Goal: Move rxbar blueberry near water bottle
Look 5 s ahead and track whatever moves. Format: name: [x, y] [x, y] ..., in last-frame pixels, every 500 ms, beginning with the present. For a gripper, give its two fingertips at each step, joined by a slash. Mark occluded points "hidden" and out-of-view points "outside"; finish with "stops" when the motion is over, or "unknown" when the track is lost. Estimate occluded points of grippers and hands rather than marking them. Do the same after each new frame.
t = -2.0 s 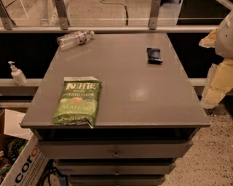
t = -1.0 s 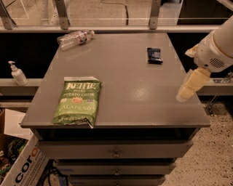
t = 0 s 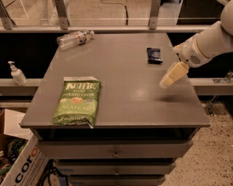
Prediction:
dark blue rxbar blueberry: [154, 56] [154, 56] [154, 56] [154, 56] [154, 56] [154, 56] [155, 55] [152, 55] [151, 56] [143, 53] [135, 51]
robot gripper: [162, 86]/[173, 49] [157, 82]/[171, 46] [152, 77]/[169, 44] [147, 73]/[167, 42] [144, 67]/[167, 44] [144, 64]/[164, 48] [148, 61]/[157, 54] [149, 60]/[153, 56] [149, 60]/[152, 56] [142, 58]/[145, 54] [135, 55]/[137, 51]

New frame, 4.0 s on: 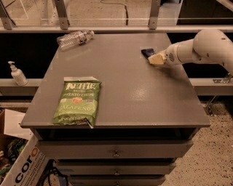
dark blue rxbar blueberry: [151, 56] [143, 53] [135, 51] [127, 49] [120, 48] [112, 47] [103, 48] [96, 47] [88, 48] stops
robot gripper: [149, 60]/[152, 56] [142, 58]/[145, 54] [135, 55]/[137, 51] [128, 53]/[130, 49] [121, 52]/[123, 48] [113, 50]/[116, 46] [103, 50]/[106, 46] [97, 50]/[99, 46] [90, 51]/[92, 46] [88, 51]/[91, 46] [87, 52]/[93, 44]

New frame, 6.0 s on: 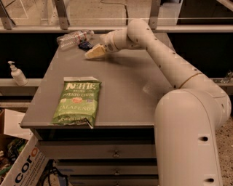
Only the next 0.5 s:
robot gripper: [86, 56]/[100, 38] [92, 56]/[109, 35]

